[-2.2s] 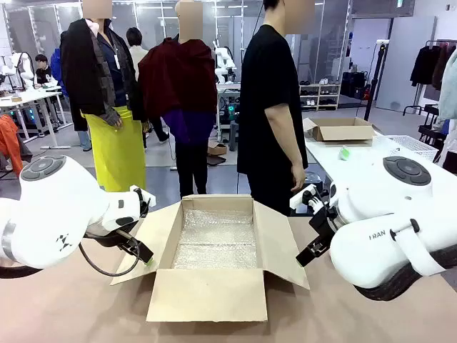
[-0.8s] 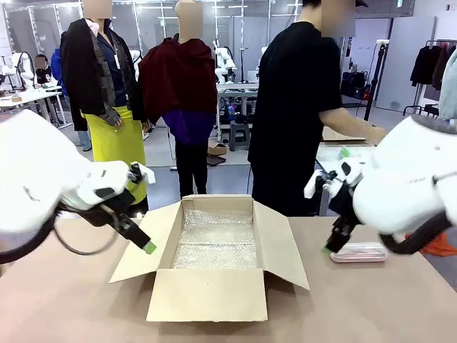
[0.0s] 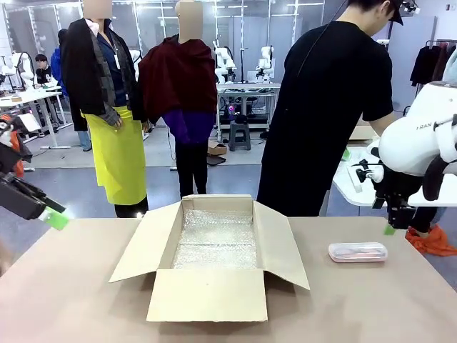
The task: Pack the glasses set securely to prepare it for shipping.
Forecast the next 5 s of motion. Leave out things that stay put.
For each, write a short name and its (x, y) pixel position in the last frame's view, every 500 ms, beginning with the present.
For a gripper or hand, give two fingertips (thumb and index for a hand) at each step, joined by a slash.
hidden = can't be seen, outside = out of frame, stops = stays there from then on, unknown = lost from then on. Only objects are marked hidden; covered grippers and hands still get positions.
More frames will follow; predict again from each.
pink glasses case: (358, 252) (358, 252) (358, 252) (358, 252) (357, 252) (357, 251) (355, 240) (338, 215) (284, 196) (240, 196) (229, 214)
green glasses case: (344, 153) (346, 141) (336, 129) (328, 126) (323, 127) (315, 130) (311, 130) hidden hidden hidden hidden
hand on the left: (401, 145)/(406, 153) (370, 131)/(372, 137) (343, 124)/(343, 130) (335, 119)/(335, 126) (333, 124)/(334, 130) (321, 126)/(323, 133) (323, 124)/(323, 131) (326, 125)/(325, 132) (330, 128)/(329, 136) (329, 130)/(329, 138) (326, 135)/(326, 143)
hand on the right: outside (343, 136)/(340, 142) (329, 128)/(326, 135) (320, 124)/(319, 131) (317, 125)/(316, 131) (311, 126)/(310, 132) (309, 126)/(308, 132) outside outside outside outside
robot's left gripper: (66, 226)/(64, 213) (81, 234)/(78, 221) stops
robot's right gripper: (377, 210)/(386, 234) (373, 210)/(383, 233) (364, 232)/(372, 254) (359, 238)/(367, 260) (355, 244)/(363, 263) (357, 249)/(361, 259) (354, 243)/(360, 256) (345, 210)/(351, 222) (283, 191)/(287, 202) (240, 192)/(241, 202) (231, 213)/(232, 222)

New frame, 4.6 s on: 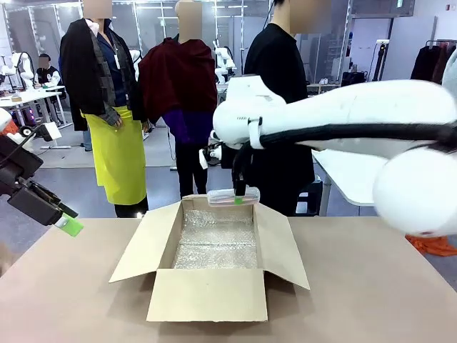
pink glasses case: (233, 197) (228, 218) (229, 222) (229, 227) stops
green glasses case: hidden hidden hidden hidden hidden hidden (328, 159) (353, 186) (360, 230) (366, 248) (368, 251)
hand on the left: (328, 131)/(328, 139) (325, 136)/(326, 144) (325, 136)/(326, 144) (325, 136)/(326, 144) (325, 136)/(326, 144) (325, 139)/(326, 147) (330, 154)/(328, 163) (352, 178)/(348, 193) (363, 218)/(346, 232) (376, 241)/(352, 250) (361, 214)/(342, 222)
hand on the right: outside outside outside (316, 126)/(319, 132) (316, 126)/(319, 132) (313, 127)/(317, 133) outside (326, 152)/(322, 161) (323, 153)/(319, 162) outside outside
robot's right gripper: (236, 194)/(237, 204) (231, 214)/(231, 225) (231, 212)/(232, 225) (232, 211)/(233, 224) (232, 211)/(233, 224) (232, 211)/(233, 224) (246, 198)/(244, 209) (282, 188)/(273, 197) (342, 203)/(329, 212) (403, 224)/(380, 232) (424, 237)/(392, 240)

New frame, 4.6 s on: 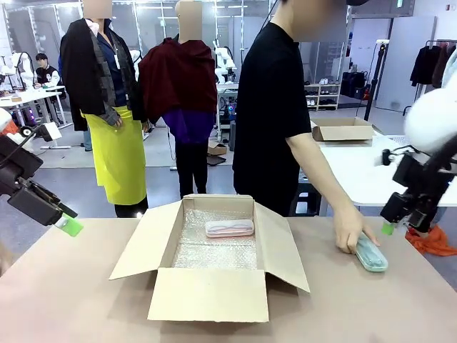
green glasses case: (368, 251) (368, 251) (368, 251) (368, 251) (368, 251) (368, 251) (368, 251) (368, 251) (368, 251) (371, 239) (374, 227)
hand on the left: (378, 244)/(354, 252) (356, 206)/(339, 215) (335, 169)/(325, 177) (329, 145)/(324, 155) (343, 170)/(347, 172) (337, 164)/(342, 167) (347, 163)/(351, 168) (361, 166)/(367, 171) (375, 169)/(382, 174) (372, 165)/(379, 170) (368, 162)/(376, 167)
robot's right gripper: (411, 226)/(385, 233) (424, 238)/(392, 241) (423, 235)/(392, 238) (420, 237)/(389, 240) (397, 244)/(367, 246) (380, 244)/(352, 244) (382, 243)/(353, 243) (380, 248)/(352, 247) (377, 255)/(354, 254) (368, 256)/(361, 255) (375, 241)/(356, 240)

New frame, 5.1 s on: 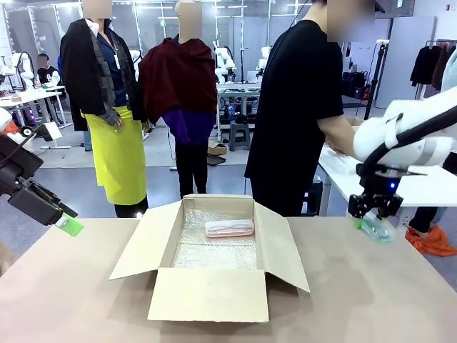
green glasses case: (374, 224) (350, 210) (326, 195) (247, 212) (221, 227) (220, 247) (222, 261) stops
open brown cardboard box: (341, 130) (341, 130) (341, 130) (333, 132) hidden hidden (361, 157) (361, 156) (361, 156) stops
clear bubble wrap sheet: hidden hidden hidden hidden hidden hidden (394, 103) (386, 92) hidden hidden hidden
hand on the left: (368, 161)/(376, 166) (364, 166)/(372, 171) (361, 171)/(368, 177) (358, 161)/(361, 169) outside (341, 114)/(346, 119) (373, 98)/(381, 100) (368, 75)/(372, 77) outside outside outside
robot's left gripper: (80, 232)/(76, 219) (80, 232)/(76, 219) (80, 232)/(76, 219) (80, 232)/(76, 218) (80, 232)/(76, 218) (80, 232)/(76, 218) (80, 232)/(76, 218) (80, 232)/(76, 218) (80, 232)/(76, 218) (80, 232)/(76, 218) (85, 215)/(77, 209)
robot's right gripper: (375, 233)/(356, 232) (374, 206)/(358, 210) (322, 197)/(322, 206) (243, 213)/(245, 223) (218, 229)/(218, 239) (218, 249)/(218, 258) (220, 251)/(219, 265) (221, 247)/(220, 261) (222, 249)/(221, 263) (222, 249)/(221, 263) (225, 238)/(224, 252)

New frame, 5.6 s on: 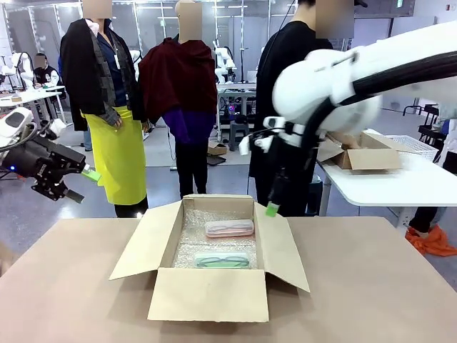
pink glasses case: (229, 228) (229, 228) (229, 228) (229, 228) (229, 228) (229, 228) (229, 228) (229, 228) (229, 228) (229, 228) (200, 226)
green glasses case: (222, 261) (222, 261) (222, 261) (222, 261) (222, 261) (222, 261) (222, 261) (222, 261) (222, 261) (222, 261) (190, 258)
open cardboard box lined with bubble wrap: (214, 254) (214, 254) (214, 254) (214, 254) (214, 254) (214, 254) (214, 254) (214, 254) (213, 254) (212, 254) (178, 251)
hand on the left: (353, 146)/(360, 150) (350, 148)/(356, 151) (346, 149)/(352, 152) (342, 149)/(348, 153) (349, 150)/(355, 153) (350, 152)/(357, 157) (350, 154)/(357, 160) (350, 154)/(357, 159) (345, 161)/(347, 167) (337, 174)/(331, 182) (329, 189)/(320, 196)
robot's left gripper: (99, 181)/(84, 199) (108, 198)/(91, 222) (120, 211)/(102, 236) (120, 211)/(103, 236) (120, 213)/(105, 238) (121, 226)/(110, 251) (134, 233)/(128, 258) (143, 240)/(143, 250) (143, 238)/(143, 238) (141, 237)/(141, 238) (126, 238)/(126, 238)
robot's right gripper: (270, 202)/(266, 216) (330, 206)/(317, 221) (379, 212)/(353, 222) stops

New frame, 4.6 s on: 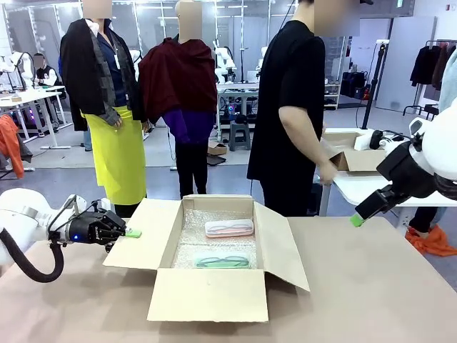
pink glasses case: (229, 228) (193, 226) (162, 224) (141, 223) (132, 222) (128, 221) stops
green glasses case: (222, 261) (182, 258) (149, 255) (127, 254) (118, 253) (113, 251) stops
open cardboard box lined with bubble wrap: (212, 254) (170, 250) (135, 248) (112, 248) (103, 247) (98, 246) stops
open brown cardboard box: (358, 153) (358, 153) (358, 153) (358, 153) (358, 153) (358, 153) (358, 153) (358, 153) (358, 153) (357, 153) (350, 158)
hand on the left: (336, 177)/(328, 184) (328, 193)/(318, 199) (321, 201)/(310, 206) (315, 198)/(304, 203) (312, 196)/(301, 200) (310, 193)/(298, 196) (308, 191)/(297, 194) (309, 187)/(297, 192) (309, 176)/(299, 180) (309, 166)/(299, 171) (309, 160)/(301, 172)
hand on the right: (323, 129)/(322, 134) outside outside outside outside outside outside outside outside (340, 129)/(348, 127) (344, 137)/(352, 134)
robot's left gripper: (141, 237)/(141, 238) (116, 236)/(116, 237) (61, 227)/(61, 228) (36, 233)/(36, 234) (24, 228)/(23, 232) (19, 213)/(14, 237) (4, 203)/outside (1, 176)/outside (30, 166)/(22, 183) (77, 185)/(69, 190) (129, 206)/(117, 200)

